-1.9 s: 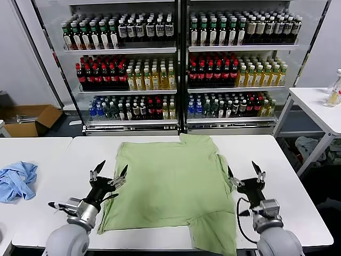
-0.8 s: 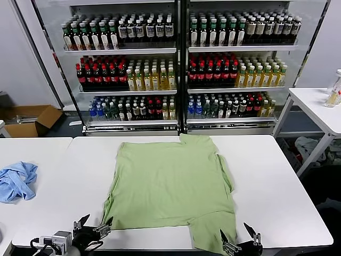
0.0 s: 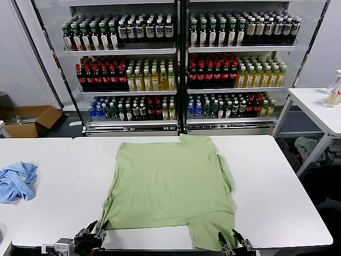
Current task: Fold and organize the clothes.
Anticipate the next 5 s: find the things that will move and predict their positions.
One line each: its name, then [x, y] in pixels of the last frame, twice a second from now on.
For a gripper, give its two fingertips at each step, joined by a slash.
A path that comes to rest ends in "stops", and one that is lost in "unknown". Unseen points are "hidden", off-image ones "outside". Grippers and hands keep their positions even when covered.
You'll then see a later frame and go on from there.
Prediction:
green shirt: [173, 188] [173, 187] [171, 182] [170, 177] [169, 173] [169, 172] [169, 172] [169, 172] [169, 172] [171, 177] [173, 186]
robot's left gripper: [98, 224]/[109, 224] [106, 223]/[107, 223] [102, 221]/[104, 221] [99, 197]/[100, 197] [109, 178]/[110, 178] [115, 173]/[116, 173] [101, 174]/[111, 175] [102, 185]/[120, 186] [108, 192]/[116, 193] [111, 200]/[112, 200] [106, 218]/[108, 218]
robot's right gripper: [231, 235]/[220, 237] [226, 237]/[224, 238] [225, 228]/[223, 228] [224, 197]/[223, 197] [222, 179]/[220, 179] [219, 177]/[216, 178] [229, 178]/[215, 180] [232, 191]/[212, 193] [226, 196]/[219, 197] [227, 199]/[225, 199] [236, 217]/[235, 217]

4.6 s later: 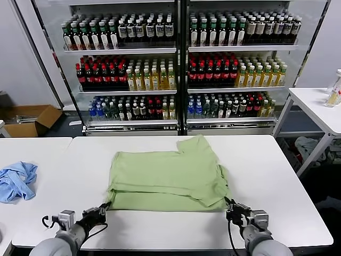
green shirt: [171, 178] [173, 188] [175, 198] [175, 198] [175, 198] [175, 198] [175, 198] [174, 199] [174, 199] [173, 201] [172, 207]
robot's left gripper: [111, 203]/[112, 203] [106, 220]/[107, 220] [103, 214]/[113, 216] [103, 180]/[122, 183] [107, 165]/[124, 168] [108, 162]/[124, 164] [110, 164]/[122, 166] [119, 167]/[122, 168] [114, 162]/[115, 162] [115, 168]/[116, 168] [114, 178]/[115, 179]
robot's right gripper: [229, 200]/[228, 200] [237, 220]/[235, 221] [247, 206]/[232, 208] [238, 167]/[217, 169] [221, 147]/[203, 148] [216, 149]/[199, 149] [212, 149]/[200, 149] [207, 150]/[205, 150] [209, 146]/[208, 146] [223, 157]/[221, 157] [229, 176]/[228, 176]

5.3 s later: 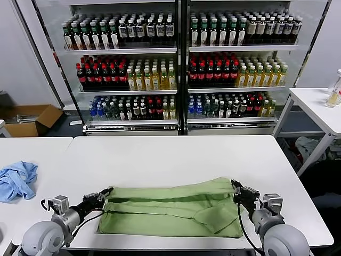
green shirt: [172, 210] [172, 211] [173, 211] [173, 211] [173, 211] [165, 209] [113, 204] [121, 204] [131, 203] [133, 204] [134, 204]
robot's left gripper: [113, 187]/[114, 188] [112, 195]/[113, 195] [105, 189]/[115, 191] [100, 199]/[120, 198] [106, 204]/[119, 202] [109, 198]/[111, 198] [49, 177]/[51, 177] [100, 180]/[101, 180] [141, 183]/[142, 183] [148, 179]/[157, 177] [100, 191]/[121, 190]
robot's right gripper: [233, 183]/[232, 183] [233, 196]/[231, 196] [243, 194]/[229, 195] [255, 187]/[232, 190] [260, 186]/[237, 189] [262, 186]/[238, 188] [262, 182]/[239, 185] [263, 184]/[239, 187] [262, 185]/[238, 187] [259, 182]/[236, 185] [256, 183]/[233, 186]

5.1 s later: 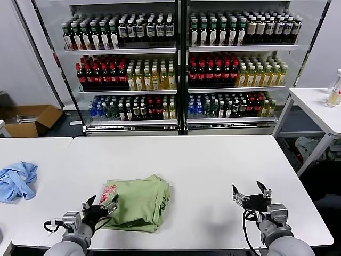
green shirt: [134, 204] [133, 204] [111, 199] [92, 194] [84, 187] [114, 189] [98, 185] [85, 189] [116, 191] [138, 195] [142, 196]
robot's left gripper: [97, 195]/[118, 194] [100, 199]/[112, 198] [108, 197]/[109, 197] [53, 173]/[54, 173] [85, 167]/[85, 167] [129, 171]/[130, 170] [84, 163]/[85, 163] [89, 164]/[90, 164] [141, 182]/[142, 182] [167, 170]/[174, 170] [127, 153]/[147, 157]
robot's right gripper: [256, 184]/[233, 187] [255, 185]/[232, 187] [257, 184]/[233, 187] [258, 183]/[235, 186] [260, 183]/[237, 186] [258, 183]/[234, 186] [255, 182]/[232, 185] [254, 183]/[231, 186] [252, 183]/[229, 186] [256, 180]/[233, 184] [232, 178]/[210, 181]

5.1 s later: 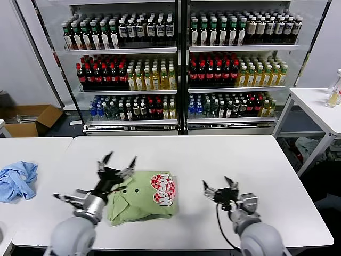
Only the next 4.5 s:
green shirt: [142, 196] [142, 196] [141, 196] [142, 196] [162, 193] [181, 191] [185, 190] stops
robot's left gripper: [114, 151]/[136, 155] [79, 153]/[105, 158] [74, 154]/[100, 160] [73, 155]/[99, 160] [77, 153]/[102, 159] [85, 143]/[110, 153] [84, 142]/[109, 150] [85, 145]/[109, 152] [86, 143]/[111, 150] [87, 147]/[112, 153]
robot's right gripper: [221, 179]/[200, 183] [184, 186]/[164, 190] [175, 190]/[164, 192] [169, 191]/[168, 191] [197, 180]/[195, 180] [221, 176]/[215, 177] [258, 151]/[238, 155] [270, 147]/[247, 152] [266, 145]/[243, 150] [265, 145]/[242, 151]

